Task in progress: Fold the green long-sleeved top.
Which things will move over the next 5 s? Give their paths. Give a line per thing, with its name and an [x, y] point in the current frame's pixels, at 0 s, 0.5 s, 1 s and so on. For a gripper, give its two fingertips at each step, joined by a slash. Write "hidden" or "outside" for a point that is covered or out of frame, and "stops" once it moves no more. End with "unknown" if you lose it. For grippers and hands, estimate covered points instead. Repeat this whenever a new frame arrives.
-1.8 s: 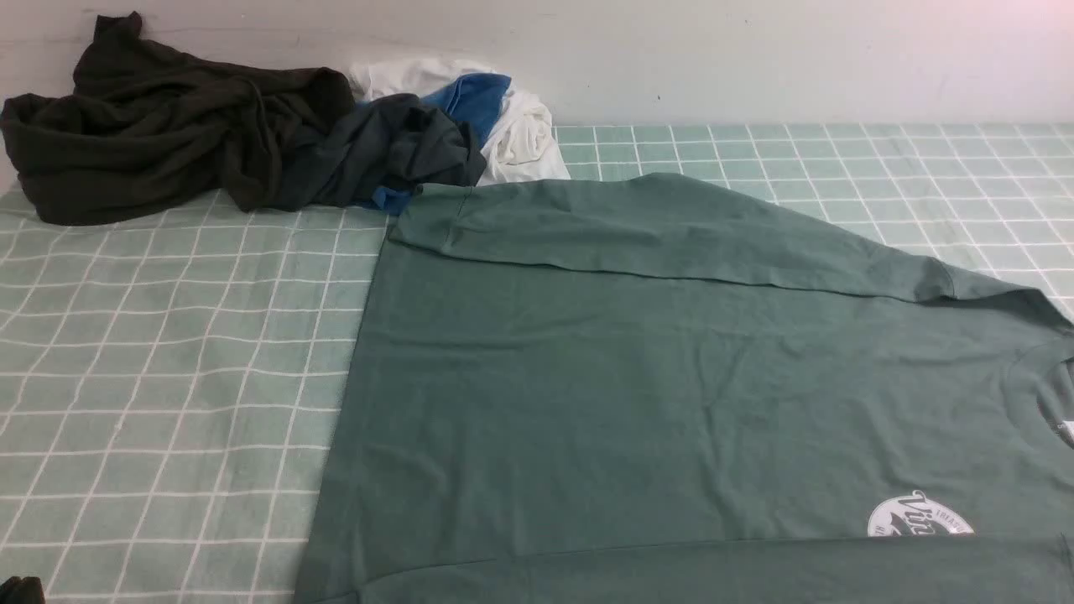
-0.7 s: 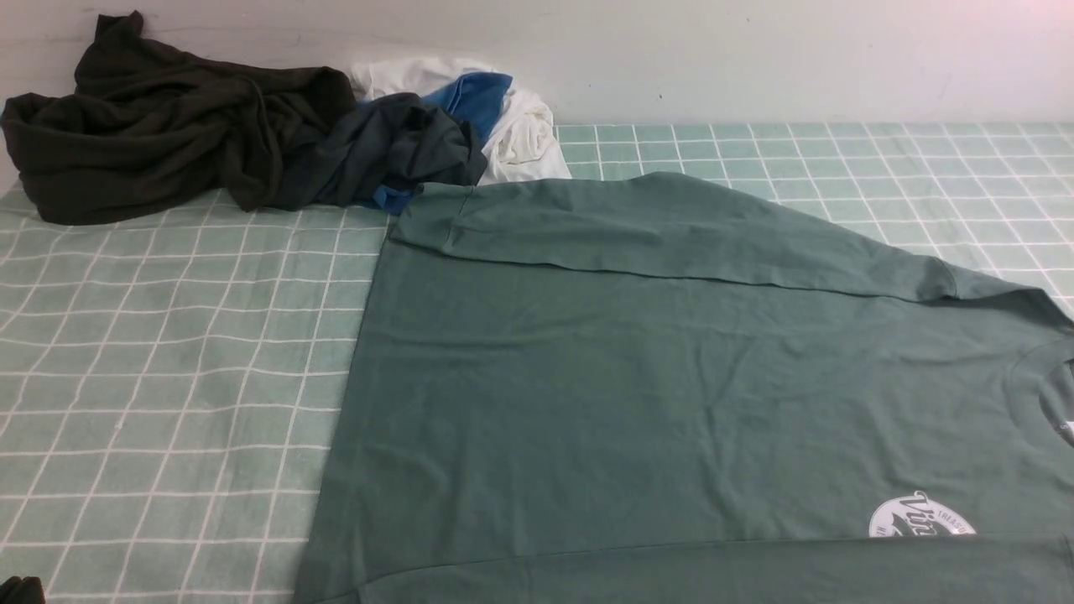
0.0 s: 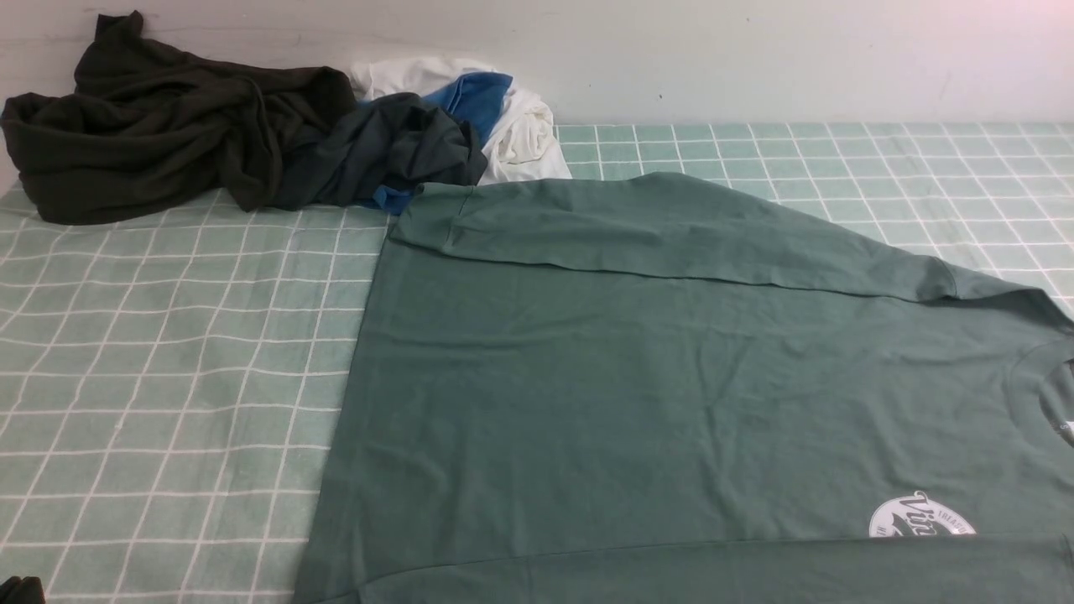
robot's left gripper: [34, 598]/[34, 598] [111, 592]/[111, 592] [121, 560]/[121, 560] [98, 468]/[98, 468] [273, 553]/[300, 584] [359, 571]/outside outside [433, 365]/[435, 368] [467, 309]/[469, 311] [435, 259]/[469, 282] [375, 214]/[423, 221]
robot's right gripper: outside outside outside outside [998, 574]/[998, 574] [976, 525]/[976, 525] [979, 518]/[979, 518] [984, 479]/[984, 479] [1038, 459]/[1038, 459] [1017, 443]/[1017, 443] [967, 411]/[967, 411]

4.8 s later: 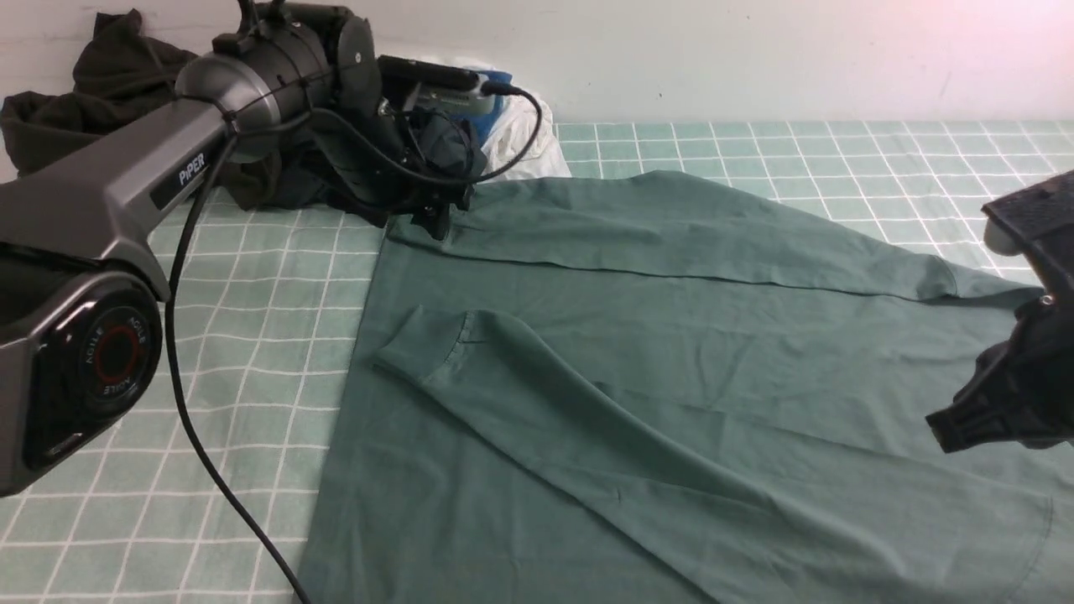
green long-sleeved top: [681, 414] [681, 414] [681, 414] [681, 414] [681, 415] [681, 421] [681, 435] stops
robot's left gripper: [394, 220]/[444, 232] [389, 214]/[435, 218] [404, 226]/[436, 229] [426, 209]/[434, 210] [425, 224]/[428, 225] [391, 137]/[394, 138] [367, 392]/[371, 393] [302, 522]/[349, 553] outside outside outside
robot's right gripper: [973, 411]/[973, 411] [959, 385]/[959, 385] [957, 379]/[957, 379] [957, 379]/[957, 379] [950, 363]/[950, 363] [969, 345]/[969, 345] [1029, 346]/[1029, 346] [995, 518]/[995, 518] [951, 549]/[951, 549] stops

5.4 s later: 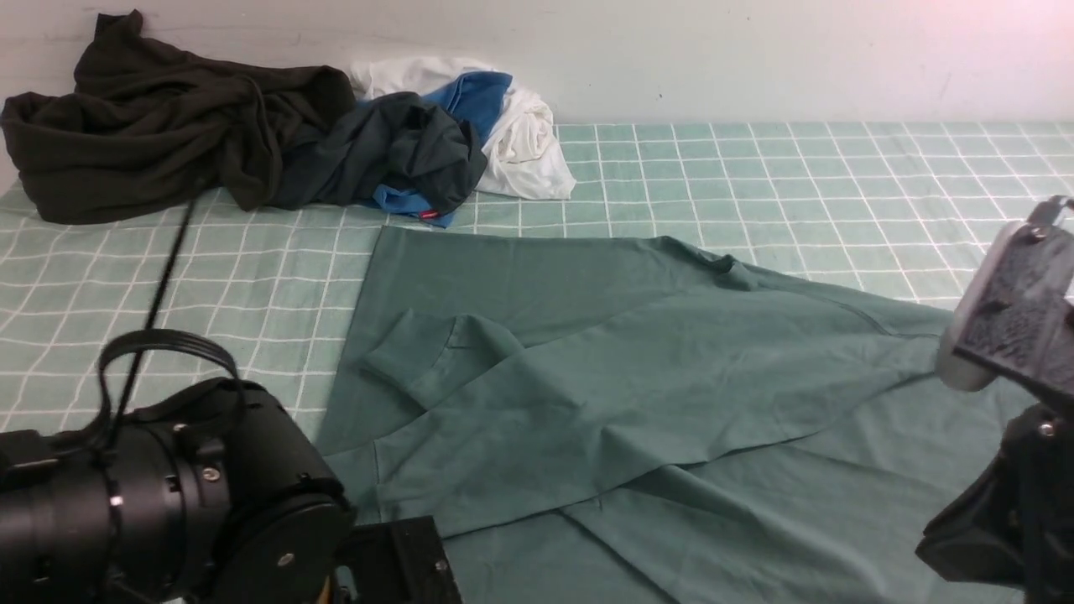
green long-sleeved top: [671, 440] [629, 456] [629, 456] [626, 437] [622, 385] [624, 353] [626, 347] [630, 353] [631, 355] [631, 356] [643, 354]
robot's left gripper: outside outside outside outside [284, 243]/[285, 244] [306, 244]/[307, 245] [330, 224]/[332, 226] [295, 200]/[334, 222] [326, 413]/[326, 413] [323, 441]/[323, 441] [321, 422]/[321, 422]
robot's right gripper: [937, 559]/[941, 549] outside outside [949, 540]/[949, 537] [896, 289]/[897, 287] [826, 267]/[826, 266] [822, 263]/[827, 259] [828, 206]/[865, 189] [950, 337]/[990, 331] [996, 410]/[1058, 413] [1033, 380]/[1043, 380]

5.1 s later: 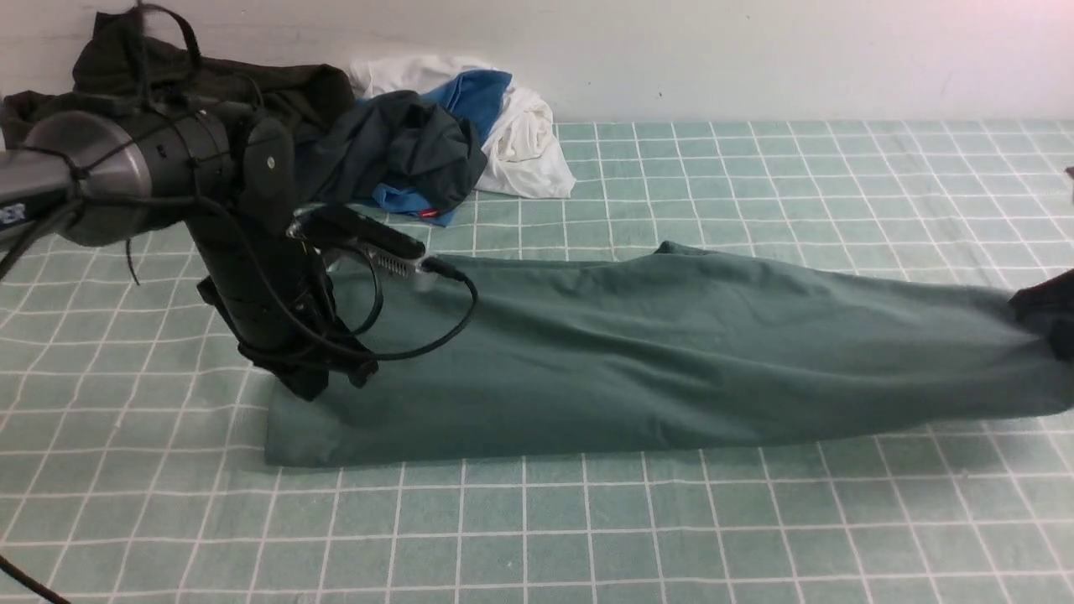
green long-sleeved top: [646, 354] [648, 339] [587, 341] [571, 350] [555, 360] [547, 364] stops
robot's left gripper: [312, 391]/[312, 391] [133, 225]/[133, 225] outside outside outside outside stops
robot's right gripper: [1068, 350]/outside [882, 65]/[892, 61] [419, 292]/[426, 286] [400, 295]/[444, 260] [563, 251]/[586, 232] [849, 280]/[849, 280] [1011, 291]/[1011, 291] outside outside outside outside

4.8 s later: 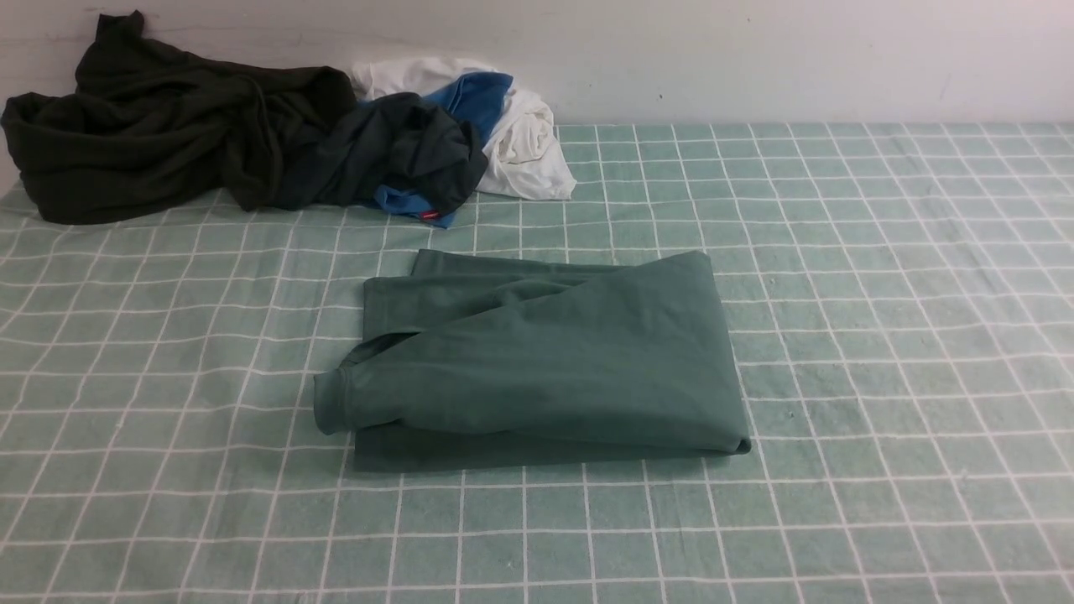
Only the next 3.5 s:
robot's left gripper: outside outside [10, 583]/[10, 583] [14, 597]/[14, 597] stops

